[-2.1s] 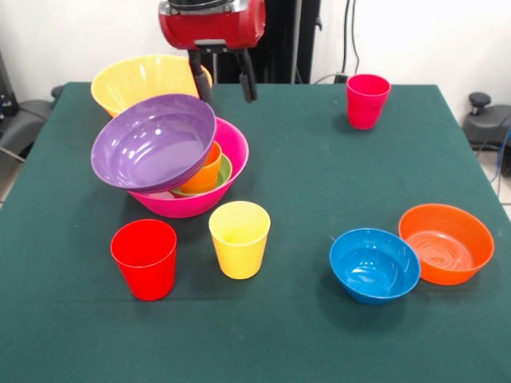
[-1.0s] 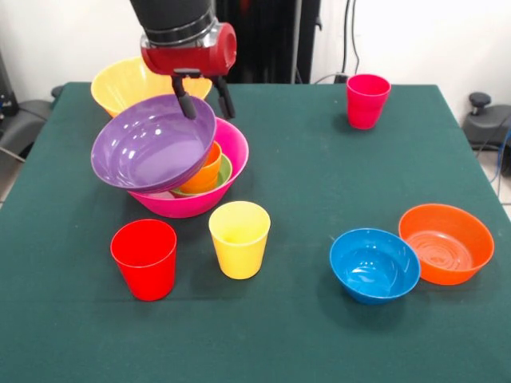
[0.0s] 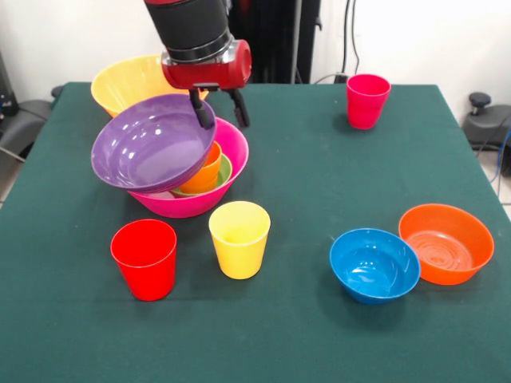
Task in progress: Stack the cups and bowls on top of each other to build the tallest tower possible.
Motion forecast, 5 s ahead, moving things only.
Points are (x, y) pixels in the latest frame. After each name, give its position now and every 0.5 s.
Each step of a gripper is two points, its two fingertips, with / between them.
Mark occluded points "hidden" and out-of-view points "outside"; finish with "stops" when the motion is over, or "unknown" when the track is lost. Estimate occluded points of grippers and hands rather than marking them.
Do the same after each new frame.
purple bowl: (154, 144) (165, 142) (180, 144) (186, 144) (185, 145) (196, 141) (267, 141) (244, 107) (262, 124) (267, 129) (267, 129)
gripper: (242, 126)/(215, 126) (251, 114)/(223, 115) (269, 120)/(240, 122) (276, 124)/(247, 126) (268, 124)/(239, 125) (266, 108)/(238, 108) (270, 102)/(243, 102) (271, 102)/(245, 102) (283, 106)/(257, 106) (310, 116)/(284, 118) (335, 123)/(309, 124)

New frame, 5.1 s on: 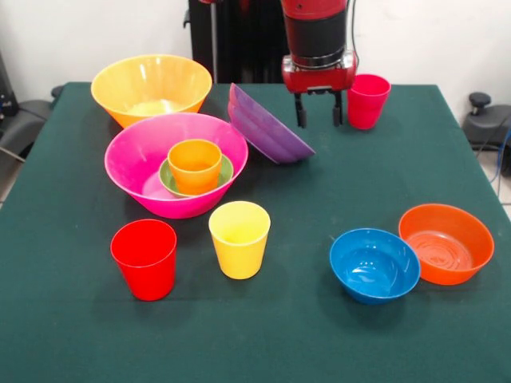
gripper: (337, 124)/(311, 126) (334, 126)/(308, 126) (335, 122)/(307, 122) (333, 112)/(305, 111) (320, 87)/(291, 84) (304, 89)/(275, 86) (282, 108)/(255, 105) (272, 109)/(245, 106) (275, 110)/(248, 107) (295, 133)/(268, 132) (303, 139)/(277, 139)

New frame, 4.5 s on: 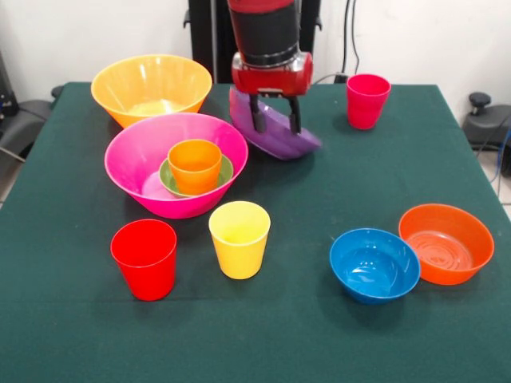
gripper: (295, 133)/(268, 132) (303, 139)/(277, 139) (302, 139)/(277, 138) (299, 132)/(273, 131) (303, 93)/(273, 90) (328, 90)/(298, 88) (340, 125)/(311, 123) (326, 150)/(299, 147) (319, 150)/(292, 147) (320, 132)/(294, 129) (322, 132)/(296, 129)

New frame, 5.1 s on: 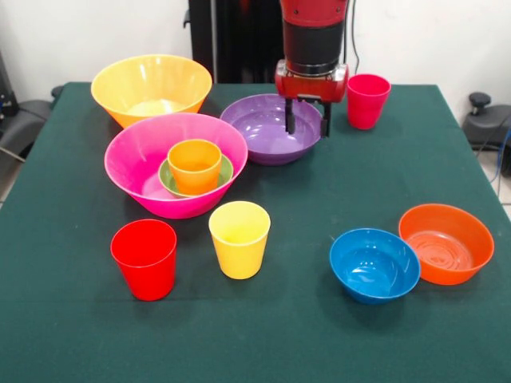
purple bowl: (272, 129) (272, 129) (272, 129) (273, 127) (278, 112) (283, 87) (288, 60) (279, 46) (253, 58) (226, 79) (224, 98)
gripper: (323, 137)/(298, 134) (329, 145)/(305, 143) (322, 144)/(315, 143) (323, 138)/(315, 138) (321, 107)/(321, 107) (329, 83)/(329, 83) (339, 48)/(339, 48) (335, 35)/(335, 35) (301, 51)/(301, 51) (272, 73)/(272, 73) (272, 93)/(272, 93)

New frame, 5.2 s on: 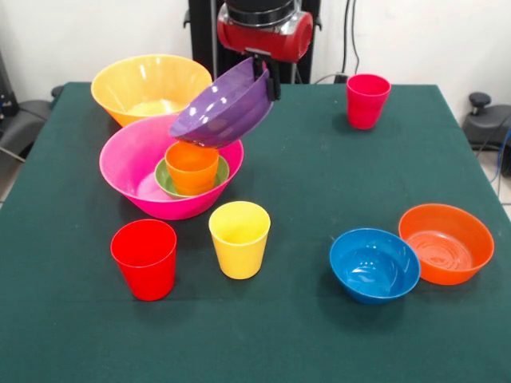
purple bowl: (224, 105) (213, 110) (209, 112) (209, 102) (205, 97) (188, 99) (182, 116) (183, 129) stops
gripper: (268, 98)/(268, 98) (255, 102)/(255, 102) (254, 103)/(254, 103) (256, 90)/(256, 90) (250, 82)/(250, 82) (230, 86)/(230, 86) (225, 93)/(202, 89) (237, 99)/(210, 95) (250, 103)/(222, 99) (261, 102)/(232, 98) (282, 82)/(250, 79)

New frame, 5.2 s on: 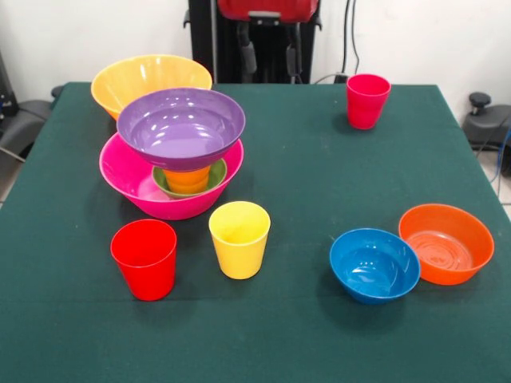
gripper: (291, 72)/(258, 70) (331, 74)/(297, 73) (353, 97)/(320, 96) (348, 111)/(314, 110) (340, 120)/(305, 118) (322, 146)/(287, 143) (295, 171)/(260, 167) (280, 191)/(247, 186) (278, 213)/(245, 207) (281, 228)/(248, 221) (289, 238)/(255, 231)

